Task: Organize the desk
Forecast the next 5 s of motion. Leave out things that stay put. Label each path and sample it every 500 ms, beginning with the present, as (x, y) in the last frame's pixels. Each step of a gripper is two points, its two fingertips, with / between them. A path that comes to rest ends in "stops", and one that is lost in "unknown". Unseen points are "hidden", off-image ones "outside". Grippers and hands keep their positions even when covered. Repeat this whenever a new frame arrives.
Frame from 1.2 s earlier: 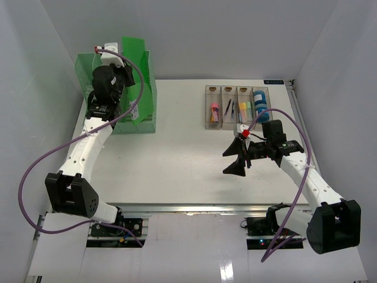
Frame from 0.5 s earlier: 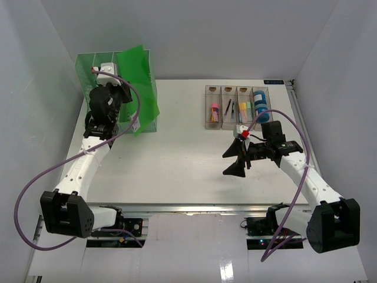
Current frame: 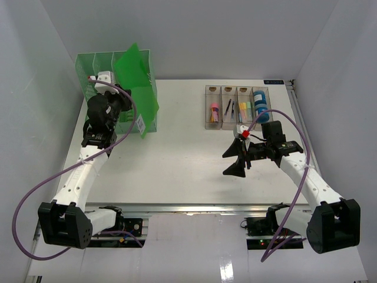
green plastic folder: (138, 90) (143, 87) (147, 86) (147, 86) (145, 84) (124, 60) (131, 67) (133, 70) (134, 70) (138, 73) (141, 80)
robot's left gripper: (127, 90)/(130, 90) (131, 91)/(137, 91) (134, 84)/(140, 84) (136, 77)/(143, 77) (137, 76)/(139, 76) (113, 55)/(115, 55) (123, 59)/(125, 59) (129, 68)/(131, 68) (130, 68)/(132, 67) (132, 70)/(134, 70) (136, 84)/(137, 84)

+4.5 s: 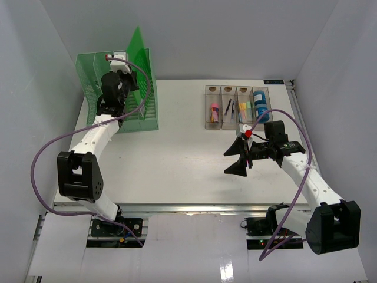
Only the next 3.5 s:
green plastic folder: (138, 73) (141, 81) (142, 80) (144, 83) stops
robot's left gripper: (133, 72)/(134, 72) (136, 84)/(137, 84) (130, 87)/(148, 88) (116, 98)/(136, 100) (132, 141)/(148, 145) (133, 147)/(148, 153) (133, 150)/(148, 155) (133, 152)/(148, 157)
robot's right gripper: (223, 171)/(223, 155) (224, 170)/(224, 154) (225, 169)/(225, 154) (231, 162)/(237, 145) (237, 155)/(249, 141) (244, 148)/(261, 137) stops

